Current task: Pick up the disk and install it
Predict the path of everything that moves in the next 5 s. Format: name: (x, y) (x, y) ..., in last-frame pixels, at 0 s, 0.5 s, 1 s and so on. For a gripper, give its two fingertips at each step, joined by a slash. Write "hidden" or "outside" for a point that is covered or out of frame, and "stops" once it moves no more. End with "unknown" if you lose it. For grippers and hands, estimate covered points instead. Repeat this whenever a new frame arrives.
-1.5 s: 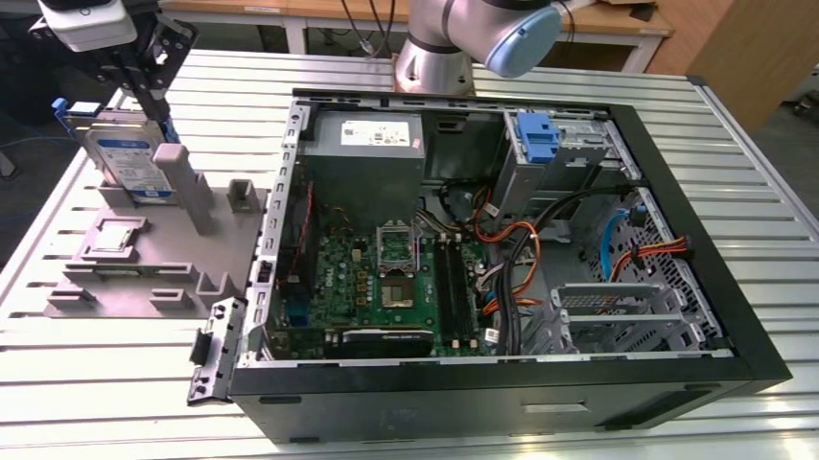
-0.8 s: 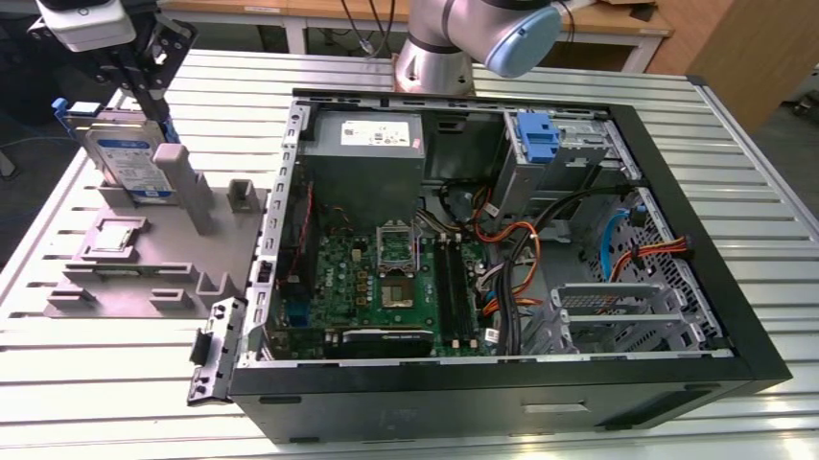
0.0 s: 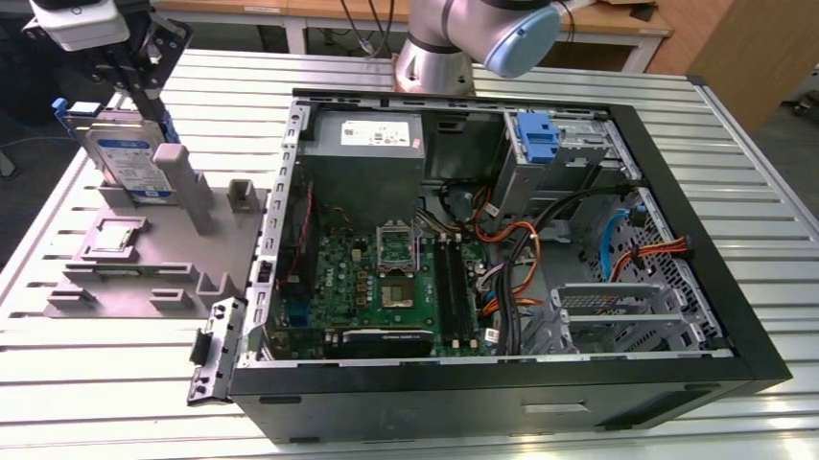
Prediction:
gripper: (160, 120)/(160, 120) (150, 117)/(150, 117) (142, 115)/(142, 115) (135, 114)/(135, 114) (129, 114)/(129, 114) (129, 114)/(129, 114) (129, 114)/(129, 114) (129, 114)/(129, 114) (122, 113)/(122, 113) (108, 111)/(108, 111) (95, 105)/(95, 105)

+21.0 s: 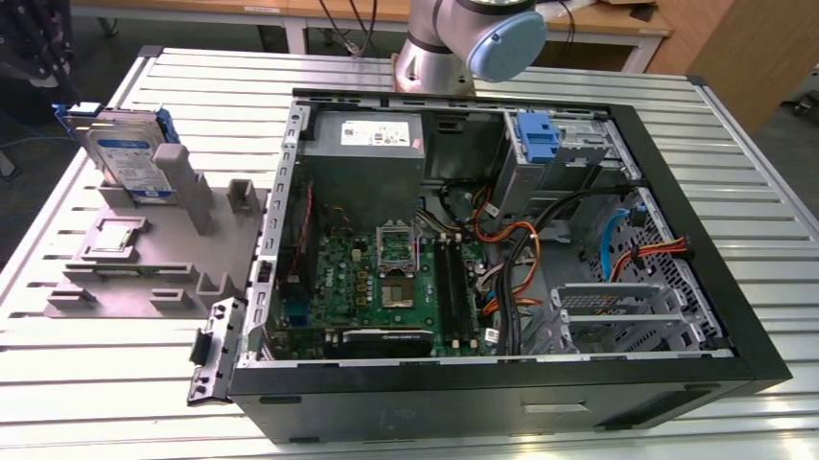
gripper: (69, 107)/(69, 108) (70, 108)/(69, 108) (72, 108)/(72, 108) (76, 109)/(76, 109) (79, 109)/(76, 114) (84, 98)/(71, 117) (86, 97)/(69, 123) (91, 103)/(73, 129) stops

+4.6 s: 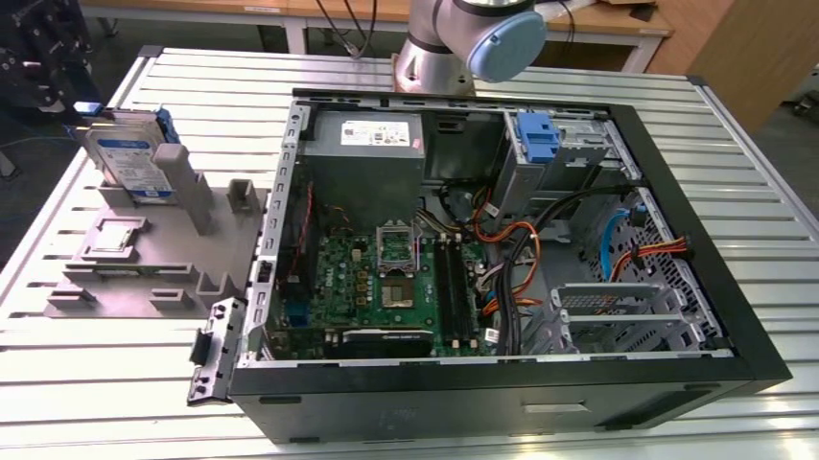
gripper: (93, 103)/(76, 129) (94, 103)/(77, 129) (95, 102)/(78, 128) (92, 105)/(75, 130) (96, 111)/(80, 137) (100, 117)/(84, 142) (102, 121)/(86, 147) stops

